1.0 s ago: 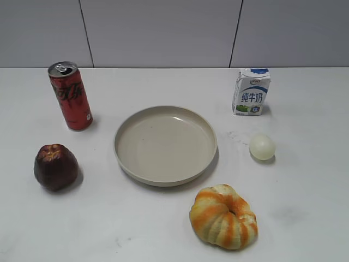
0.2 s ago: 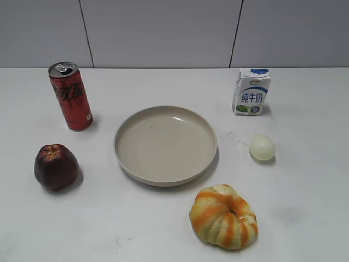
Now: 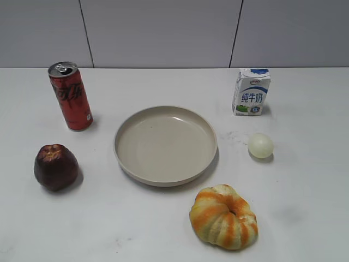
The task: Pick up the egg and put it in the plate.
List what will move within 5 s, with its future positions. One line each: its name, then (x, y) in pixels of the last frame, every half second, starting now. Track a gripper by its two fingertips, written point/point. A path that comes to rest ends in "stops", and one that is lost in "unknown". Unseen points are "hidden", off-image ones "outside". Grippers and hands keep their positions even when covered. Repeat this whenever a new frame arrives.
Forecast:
white egg: (261, 146) (262, 147) (261, 146) (262, 147) (264, 150) (198, 112) (180, 133) (179, 143) stops
robot's right gripper: outside (337, 104)/outside (268, 117)/(295, 115) (247, 141)/(272, 139) (250, 150)/(270, 148) (187, 115)/(204, 108) (164, 131)/(184, 121) (180, 119)/(204, 109) (275, 77)/(303, 76) (331, 101)/outside outside

